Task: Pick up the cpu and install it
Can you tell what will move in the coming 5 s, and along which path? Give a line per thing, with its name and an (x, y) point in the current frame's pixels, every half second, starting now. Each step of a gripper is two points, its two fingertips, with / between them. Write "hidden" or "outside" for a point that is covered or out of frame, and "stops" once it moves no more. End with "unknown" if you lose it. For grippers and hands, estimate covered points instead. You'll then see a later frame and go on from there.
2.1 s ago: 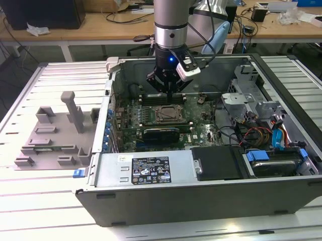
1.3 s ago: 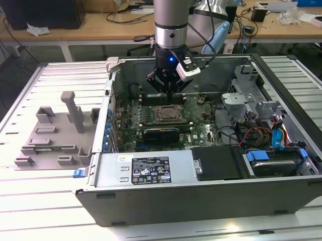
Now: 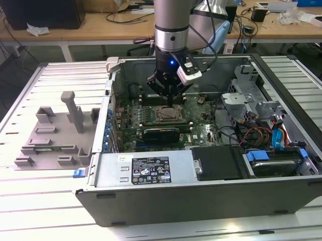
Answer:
gripper: (170, 106)/(170, 106) (171, 109)/(170, 109) (171, 113)/(171, 113) (171, 116)/(171, 116) (166, 117)/(166, 117) (165, 117)/(165, 117) (165, 119)/(164, 119) (164, 120)/(164, 120) (164, 121)/(163, 121) stops

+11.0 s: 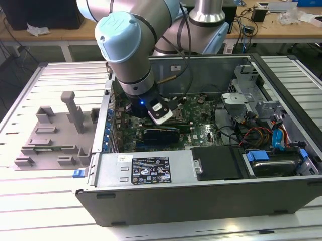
gripper: (155, 121)/(155, 121) (155, 119)/(155, 119) (155, 120)/(155, 120) (162, 121)/(161, 121) (165, 118)/(165, 118) (168, 112)/(168, 112) (168, 112)/(168, 112) (164, 112)/(164, 112) (169, 112)/(169, 112) (170, 111)/(170, 111) (170, 110)/(170, 110)

